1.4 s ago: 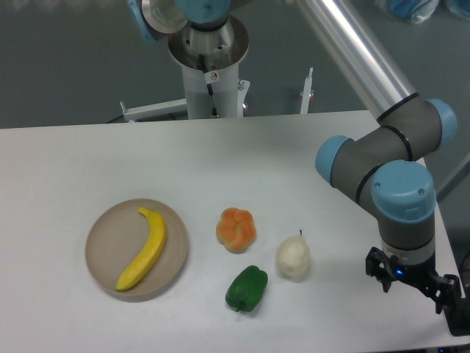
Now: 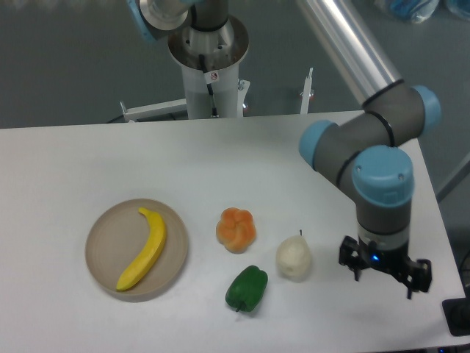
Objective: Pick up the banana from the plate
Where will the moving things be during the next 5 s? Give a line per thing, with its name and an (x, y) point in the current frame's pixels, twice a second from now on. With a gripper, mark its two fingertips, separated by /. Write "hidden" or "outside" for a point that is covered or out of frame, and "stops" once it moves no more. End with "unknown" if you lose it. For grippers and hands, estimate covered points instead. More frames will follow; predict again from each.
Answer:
yellow banana: (146, 249) (146, 249) (146, 249) (146, 249) (146, 249) (146, 249) (146, 249) (146, 249) (163, 240) (209, 220) (246, 206)
gripper: (409, 296)/(360, 279) (345, 245)/(298, 235) (267, 226)/(223, 217) (212, 224)/(171, 214) (182, 243)/(144, 234) (168, 252)/(132, 243) (159, 253)/(141, 248) (158, 252)/(142, 248) (163, 246)/(149, 243) (227, 222)/(212, 218) (287, 206)/(272, 201)

